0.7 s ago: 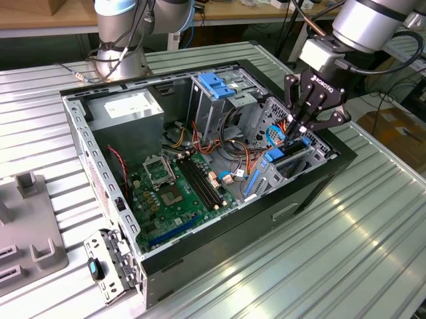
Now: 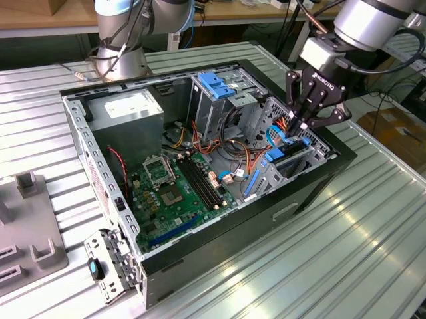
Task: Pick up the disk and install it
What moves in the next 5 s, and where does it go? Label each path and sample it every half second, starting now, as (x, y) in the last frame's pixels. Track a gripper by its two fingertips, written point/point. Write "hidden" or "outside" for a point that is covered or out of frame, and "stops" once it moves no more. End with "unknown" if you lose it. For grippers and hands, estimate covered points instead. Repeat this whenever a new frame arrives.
gripper: (291, 130)/(293, 133) (291, 129)/(294, 131) (293, 129)/(295, 131) (296, 127)/(299, 129) (298, 127)/(300, 129) (300, 127)/(303, 130) (301, 128)/(303, 131) (300, 129)/(302, 132) (299, 130)/(301, 132) stops

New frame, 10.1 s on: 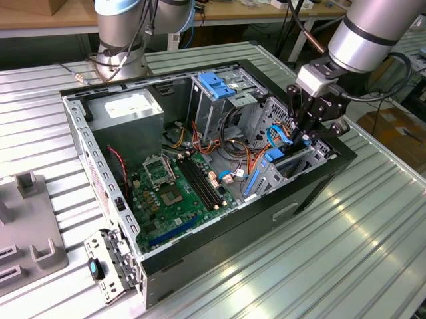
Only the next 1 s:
gripper: (295, 139)/(297, 141) (294, 137)/(299, 142) (301, 124)/(307, 129)

